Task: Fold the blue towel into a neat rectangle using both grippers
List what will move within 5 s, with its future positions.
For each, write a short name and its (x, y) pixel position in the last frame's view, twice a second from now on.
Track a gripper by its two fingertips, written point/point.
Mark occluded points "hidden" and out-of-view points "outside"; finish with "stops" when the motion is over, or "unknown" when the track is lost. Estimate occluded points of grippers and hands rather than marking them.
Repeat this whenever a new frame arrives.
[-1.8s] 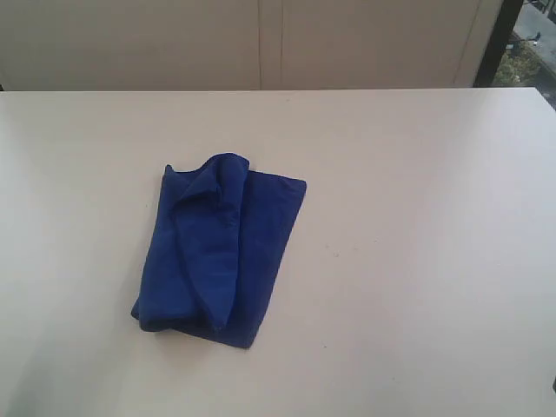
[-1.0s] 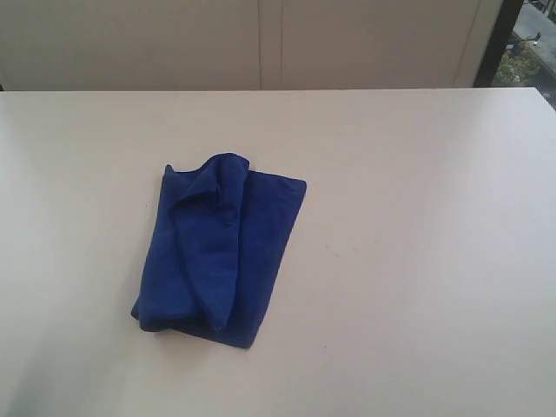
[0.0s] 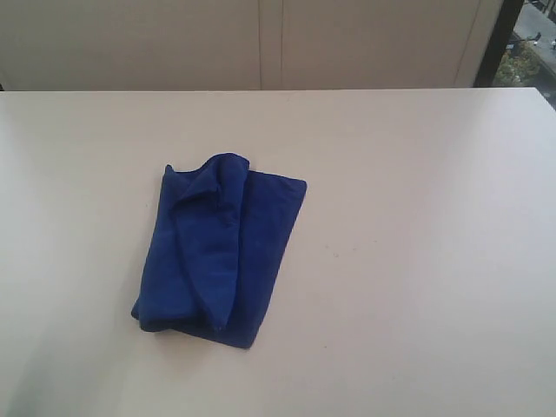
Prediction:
robot's right gripper: outside outside (515, 177)/(515, 177) (367, 160)/(367, 160) (293, 174)/(310, 177) (289, 183)/(309, 187) (297, 185)/(299, 185) (299, 132)/(300, 132) (291, 177)/(315, 179) (281, 187)/(305, 188) (281, 187)/(302, 189)

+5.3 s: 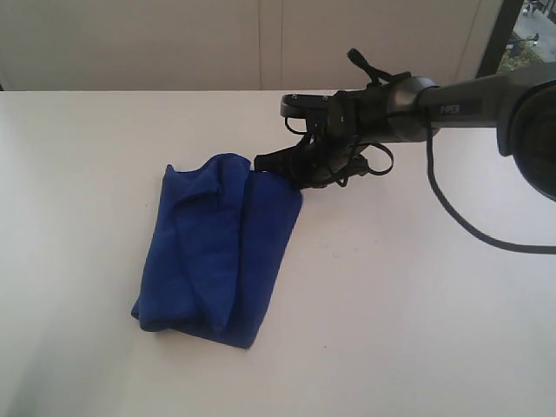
robot's left gripper: outside outside outside outside outside outside outside (118, 167)/(120, 169) (100, 167)/(103, 166) (97, 146)/(98, 149) (117, 145)/(121, 146)
robot's right gripper: (292, 186)/(293, 186) (291, 159)/(292, 159) (292, 161)/(293, 161) (292, 162)/(293, 162) (292, 162)/(293, 162) (292, 162)/(293, 162) (292, 162)/(293, 162) (292, 162)/(293, 162) (292, 162)/(293, 162) (293, 164)/(294, 164) (293, 167)/(294, 167)

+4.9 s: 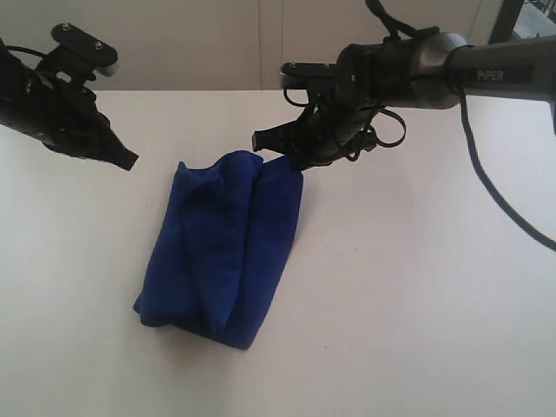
blue towel: (223, 246) (223, 246) (223, 246) (223, 246) (223, 246) (223, 246) (226, 213) (230, 203) (256, 214) (274, 276) (282, 303)
robot's left gripper: (114, 143)/(116, 144) (113, 161)/(144, 169) (164, 152)/(188, 172) (189, 157)/(217, 186) (195, 145)/(222, 173) (207, 166)/(210, 169) (117, 109)/(120, 111) (43, 88)/(47, 90) outside outside (55, 166)/(60, 167)
robot's right gripper: (293, 165)/(294, 165) (291, 174)/(292, 174) (282, 163)/(283, 164) (283, 163)/(284, 163) (284, 160)/(285, 161) (284, 160)/(285, 161) (326, 132)/(327, 132) (376, 67)/(377, 67) (488, 55)/(490, 55) outside (492, 145)/(494, 145)

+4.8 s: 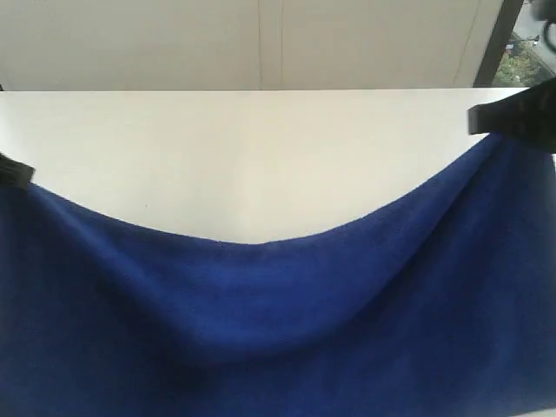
blue towel: (285, 313) (277, 289) (270, 270) (268, 257) (267, 243) stops
robot's left gripper: outside (71, 160)/(75, 161) (72, 153)/(75, 153) (70, 150)/(73, 150) (88, 140)/(91, 140) (80, 150)/(83, 150) (65, 152)/(97, 151) (29, 121)/(50, 121) (25, 211)/(29, 211) (37, 256)/(40, 256) (32, 274)/(36, 274)
robot's right gripper: (528, 129)/(529, 129) (467, 160)/(468, 160) (458, 151)/(459, 151) (464, 144)/(465, 144) (455, 145)/(456, 145) (458, 153)/(459, 153) (448, 153)/(467, 153) (479, 132)/(507, 132) (487, 222)/(487, 222) (494, 271)/(495, 271) (503, 295)/(503, 295)

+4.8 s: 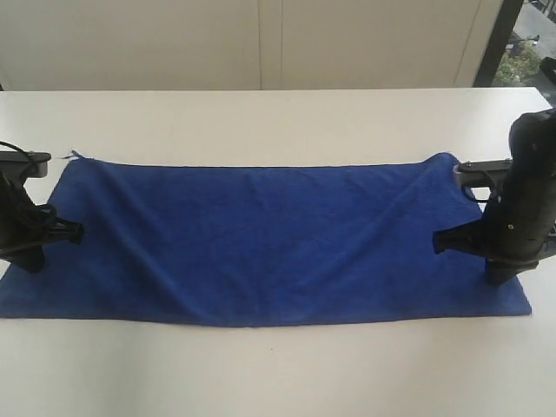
blue towel: (266, 243) (267, 247) (268, 250) (268, 250) (268, 250) (268, 250) (268, 250) (271, 249) (276, 247) (279, 245) (283, 243)
robot's left gripper: (35, 268)/(39, 268) (30, 278)/(34, 277) (26, 285)/(29, 285) (26, 269)/(29, 269) outside outside outside stops
robot's right gripper: (495, 286)/(495, 286) (523, 310)/(524, 310) (500, 271)/(500, 271) (493, 227)/(493, 227) (499, 201)/(499, 201) (493, 188)/(493, 188) (455, 179)/(455, 179) (450, 179)/(450, 179) (463, 175)/(463, 175) (469, 173)/(469, 173) (483, 163)/(484, 163)

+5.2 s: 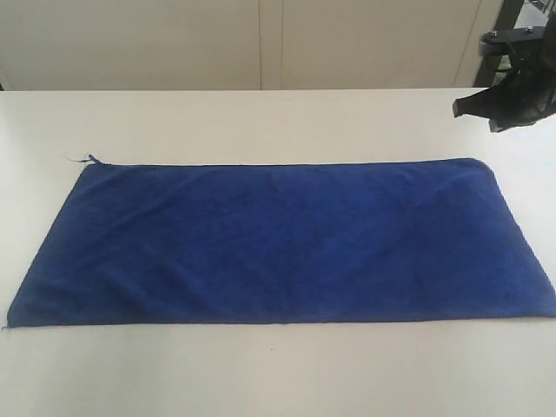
robot's right gripper: (496, 131)/(496, 131) (502, 197)/(503, 197) (522, 230)/(522, 230) (521, 286)/(521, 286) (527, 305)/(528, 305) (532, 312)/(532, 312) (523, 274)/(523, 274) (526, 301)/(527, 301) (521, 279)/(522, 279) (531, 211)/(531, 211) (516, 221)/(516, 221)

